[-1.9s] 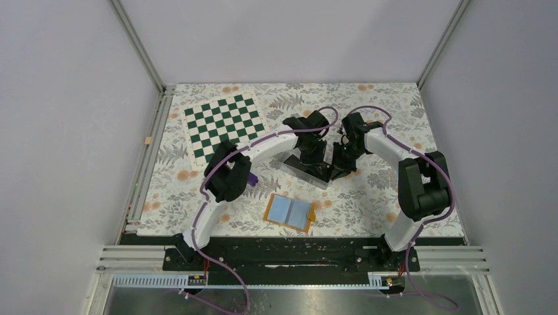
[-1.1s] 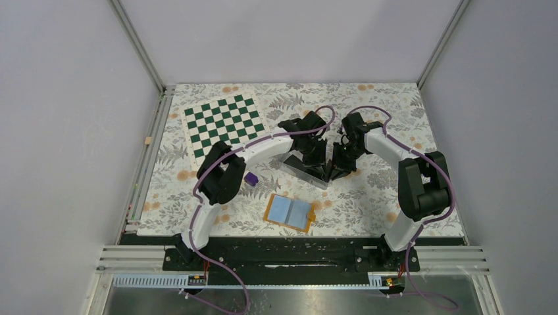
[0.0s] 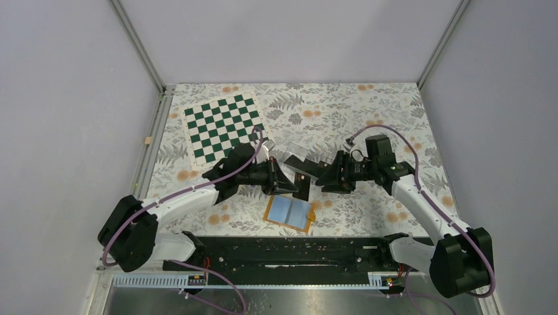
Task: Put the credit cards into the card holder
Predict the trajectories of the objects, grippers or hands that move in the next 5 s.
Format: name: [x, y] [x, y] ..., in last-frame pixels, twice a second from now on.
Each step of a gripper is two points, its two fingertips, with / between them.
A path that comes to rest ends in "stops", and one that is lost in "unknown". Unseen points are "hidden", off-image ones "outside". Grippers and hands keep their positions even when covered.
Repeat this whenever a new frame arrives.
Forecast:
orange card holder with blue sleeves: [289, 212] [289, 212] [289, 212] [290, 213] [296, 214] [302, 215] stops
black credit card: [302, 186] [302, 187] [304, 192] [304, 200] [299, 194] [302, 199] [302, 202] [302, 204] [302, 207] [303, 209] [306, 213]
robot's left gripper: [298, 189]/[298, 189] [298, 189]/[298, 188] [284, 201]/[290, 196] [265, 209]/[273, 208] [272, 217]/[275, 217] [278, 224]/[281, 223] stops
robot's right gripper: [316, 183]/[321, 189] [303, 182]/[304, 183] [306, 189]/[306, 189] [303, 198]/[303, 198] [299, 190]/[299, 190] [304, 196]/[304, 196] [303, 200]/[303, 200] [302, 201]/[302, 201] [303, 205]/[303, 205] [302, 206]/[302, 206] [308, 212]/[308, 212]

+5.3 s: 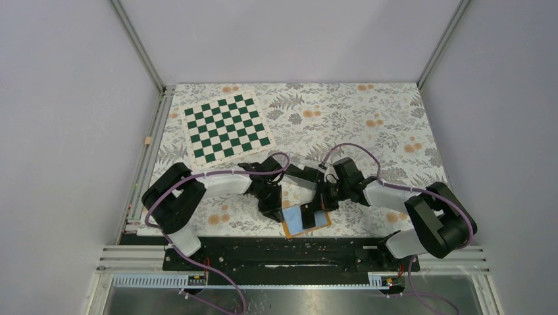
robot's left gripper: [280, 220]/[282, 220] [281, 220]/[283, 220] [281, 220]/[283, 220] [282, 219]/[285, 219] [286, 221]/[288, 221] [287, 223]/[288, 223] [291, 225]/[291, 225] stops
robot's right gripper: [308, 213]/[308, 213] [309, 211]/[309, 211] [316, 204]/[316, 204] [316, 207]/[316, 207] [312, 207]/[312, 207] [314, 206]/[314, 206] [314, 203]/[314, 203] [313, 211]/[313, 211] stops

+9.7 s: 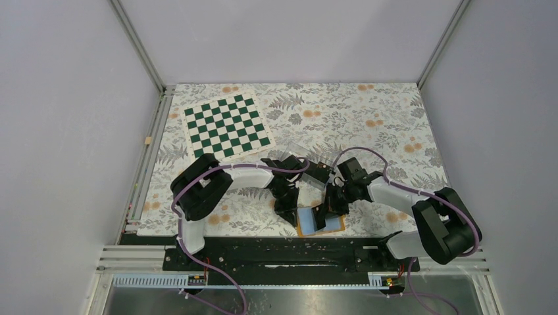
robot's right gripper: [319, 219]/[319, 219] [318, 223]/[318, 223] [317, 224]/[317, 224] [316, 221]/[316, 221] [317, 220]/[322, 222] [317, 219]/[329, 222] [309, 221]/[321, 224] [307, 221]/[324, 223] [315, 220]/[334, 220] [313, 221]/[323, 222] [314, 220]/[322, 221]

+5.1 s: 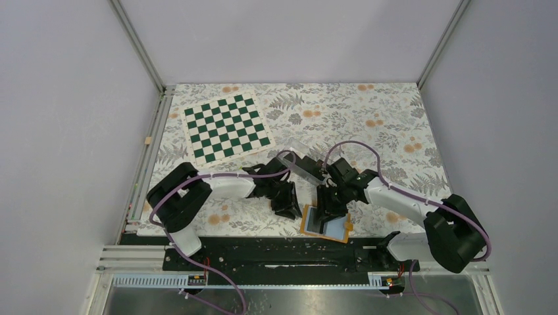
orange card holder with blue sleeves: [325, 224] [328, 225] [325, 227] [324, 229] [324, 228] [323, 227] [316, 223] [296, 213] [298, 213] [306, 217] [310, 217]
black credit card: [316, 221] [317, 223] [315, 223] [314, 222] [314, 221] [313, 221] [306, 218] [286, 210] hidden hidden hidden
robot's left gripper: [296, 218]/[301, 216] [302, 218]/[310, 214] [304, 216]/[309, 214] [301, 213]/[310, 210] [299, 220]/[310, 217] [310, 222]/[315, 220] [302, 218]/[303, 218] [279, 207]/[280, 207] [285, 207]/[289, 208] [295, 217]/[309, 217] [302, 214]/[317, 213]
robot's right gripper: [316, 220]/[324, 220] [315, 225]/[323, 226] [316, 227]/[320, 227] [311, 220]/[322, 221] [325, 228]/[326, 229] [322, 227]/[322, 227] [320, 222]/[321, 222] [316, 221]/[317, 221] [311, 217]/[312, 217] [312, 216]/[313, 216] [315, 216]/[318, 216]

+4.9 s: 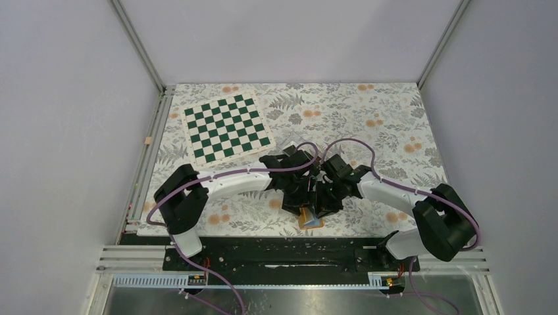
robot's left gripper: [301, 214]/[316, 214] [310, 217]/[323, 214] [312, 219]/[320, 217] [309, 222]/[317, 222] [312, 216]/[320, 214] [314, 216]/[318, 215] [319, 213]/[319, 212] [310, 213]/[311, 213] [308, 214]/[309, 214] stops
robot's right gripper: [315, 216]/[317, 216] [323, 216]/[331, 216] [322, 209]/[335, 210] [315, 203]/[323, 204] [315, 207]/[321, 208] [315, 207]/[320, 208] [315, 207]/[319, 209] [315, 208]/[320, 209] [315, 209]/[320, 210] stops

